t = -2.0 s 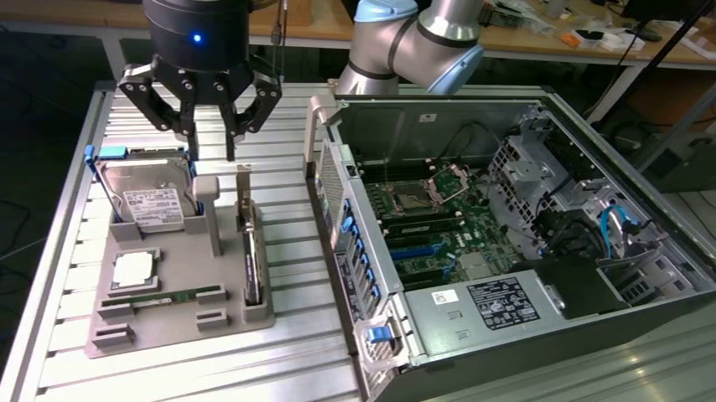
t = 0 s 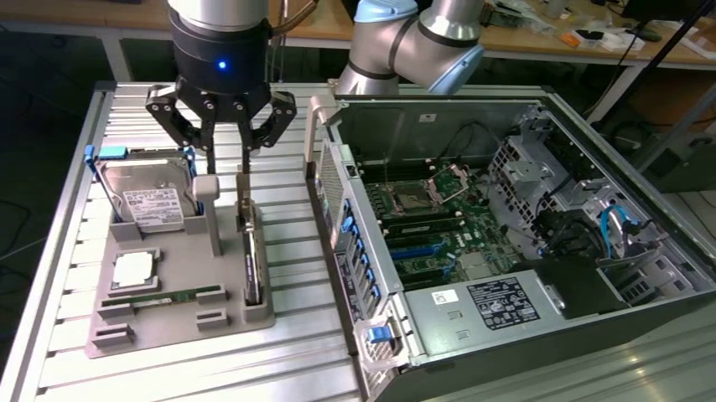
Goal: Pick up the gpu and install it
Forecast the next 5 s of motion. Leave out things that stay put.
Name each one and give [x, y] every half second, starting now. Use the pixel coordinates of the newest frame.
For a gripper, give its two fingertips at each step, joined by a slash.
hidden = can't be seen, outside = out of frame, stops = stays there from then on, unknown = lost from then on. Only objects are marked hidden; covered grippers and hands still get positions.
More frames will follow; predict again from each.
gripper: [244, 168]/[214, 168] [247, 171]/[217, 171] [247, 172]/[217, 172] [249, 178]/[219, 179] [253, 183]/[224, 184] [254, 183]/[226, 184] [257, 186]/[229, 187] [260, 188]/[232, 189] [262, 190]/[234, 191] [263, 192]/[236, 193] [265, 196]/[238, 197]

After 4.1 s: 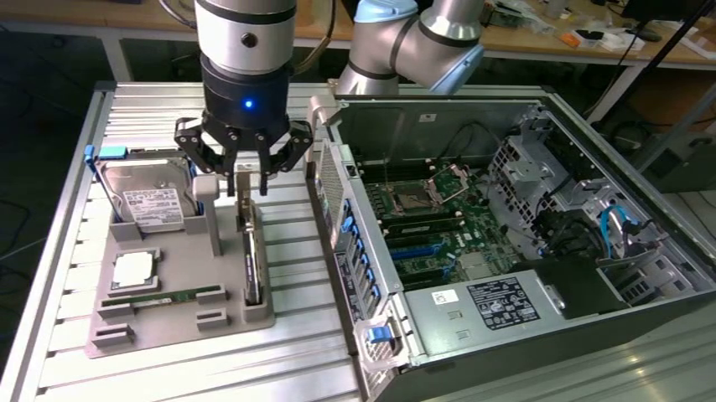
gripper: [262, 190]/[234, 192] [264, 193]/[236, 194] [265, 196]/[238, 197] [266, 199]/[239, 200] [267, 204]/[240, 205] [268, 211]/[241, 213] [268, 220]/[241, 221] [269, 228]/[242, 230] [270, 233]/[243, 235] [270, 238]/[243, 240] [270, 242]/[244, 244]

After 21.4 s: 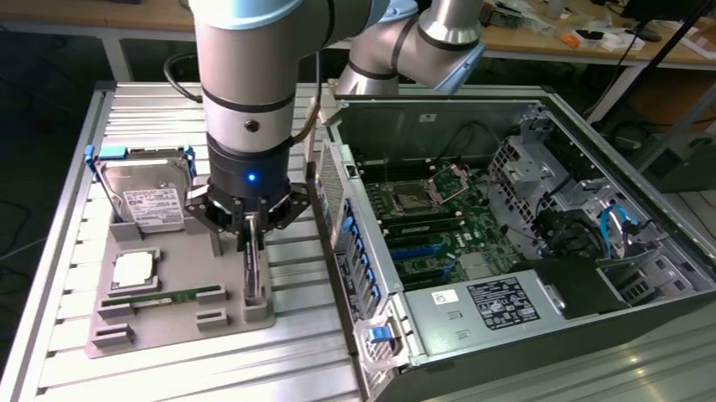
graphics card with metal bracket: [249, 240] [249, 234] [248, 227] [247, 219] [247, 213] [246, 208] [246, 204] [246, 202] [246, 200] stops
gripper: [259, 246]/[245, 247] [258, 240]/[244, 241] [258, 233]/[243, 234] [257, 223]/[242, 224] [257, 214]/[241, 215] [257, 208]/[241, 209] [256, 206]/[240, 207] [256, 204]/[240, 204] [256, 202]/[240, 202] stops

